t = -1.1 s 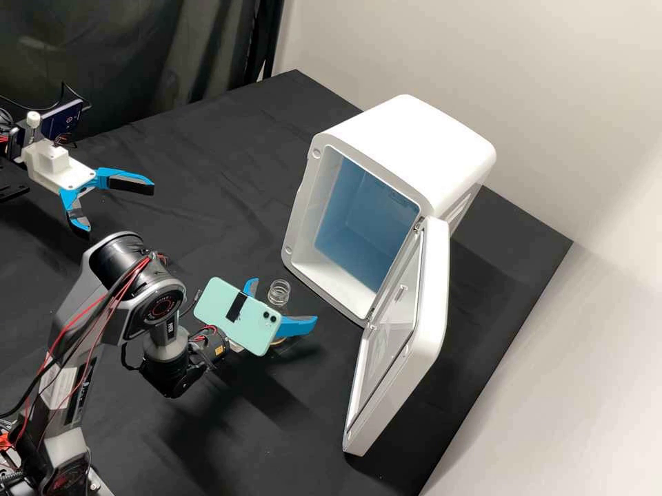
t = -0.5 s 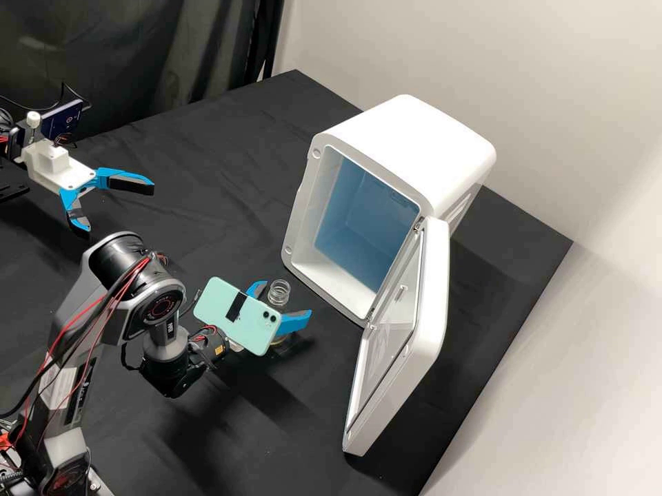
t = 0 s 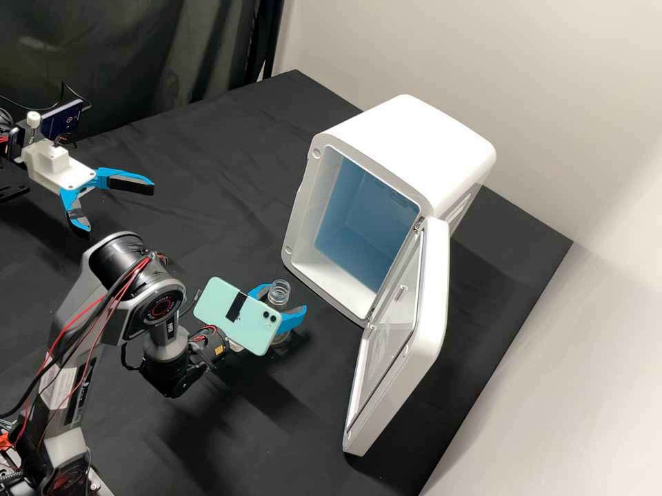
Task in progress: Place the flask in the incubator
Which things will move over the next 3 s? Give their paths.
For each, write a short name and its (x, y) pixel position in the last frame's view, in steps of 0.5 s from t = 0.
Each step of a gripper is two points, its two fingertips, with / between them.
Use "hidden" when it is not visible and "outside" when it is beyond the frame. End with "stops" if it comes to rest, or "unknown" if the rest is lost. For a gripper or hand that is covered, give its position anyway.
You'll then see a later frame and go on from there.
clear glass flask: (279, 320) (278, 319) (283, 321) (298, 326) (300, 326) (291, 321) (282, 317)
right gripper: (275, 286)/(306, 310) (274, 285)/(305, 308) (279, 288)/(310, 310) (295, 293)/(326, 316) (297, 293)/(328, 316) (287, 289)/(318, 311) (278, 285)/(308, 307)

